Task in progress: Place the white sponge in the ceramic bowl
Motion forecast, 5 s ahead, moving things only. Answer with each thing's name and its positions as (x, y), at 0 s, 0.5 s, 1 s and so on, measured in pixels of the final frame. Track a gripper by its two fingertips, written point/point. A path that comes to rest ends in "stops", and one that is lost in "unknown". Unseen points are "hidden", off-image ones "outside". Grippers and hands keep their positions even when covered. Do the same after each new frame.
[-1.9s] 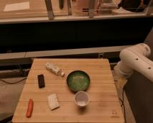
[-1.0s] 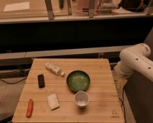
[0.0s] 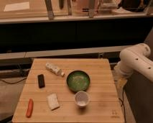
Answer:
robot's right gripper: (118, 89)/(114, 72) (118, 89)/(114, 72) (118, 89)/(114, 72) (118, 89)/(114, 72) (111, 89)/(106, 71) (107, 89)/(102, 71) (101, 89)/(95, 72) (93, 89)/(85, 72) (88, 90)/(78, 74) (83, 91)/(72, 76) (78, 93)/(66, 79)

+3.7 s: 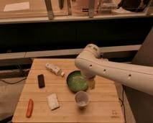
robot's right gripper: (91, 90)/(82, 73) (84, 90)/(74, 75) (82, 91)/(70, 77) (78, 93)/(65, 80) (74, 95)/(60, 83) (71, 95)/(59, 86) (64, 92)/(60, 90) (63, 94)/(55, 90) (61, 94)/(55, 91) (57, 93)/(56, 92) (55, 93)/(54, 92)

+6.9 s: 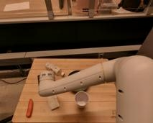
white sponge: (53, 102) (53, 102) (53, 102) (53, 102) (53, 102) (53, 102) (53, 102) (54, 102) (53, 101) (50, 99) (48, 97)
robot's right gripper: (50, 93)/(48, 93) (49, 93)/(46, 93) (54, 95)/(41, 93) (57, 93)/(39, 92) (57, 93)/(39, 93) (57, 96)/(40, 97) (59, 99)/(42, 98) (59, 100)/(44, 99) (54, 100)/(49, 100) (52, 100)/(51, 100) (48, 95)/(47, 95)

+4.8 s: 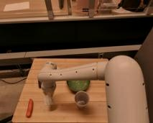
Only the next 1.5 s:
white sponge: (49, 98) (46, 95) (45, 93) (43, 92)
robot's right gripper: (50, 98)/(49, 98) (47, 93)/(46, 93) (45, 92)/(44, 91) (43, 91)/(42, 91)

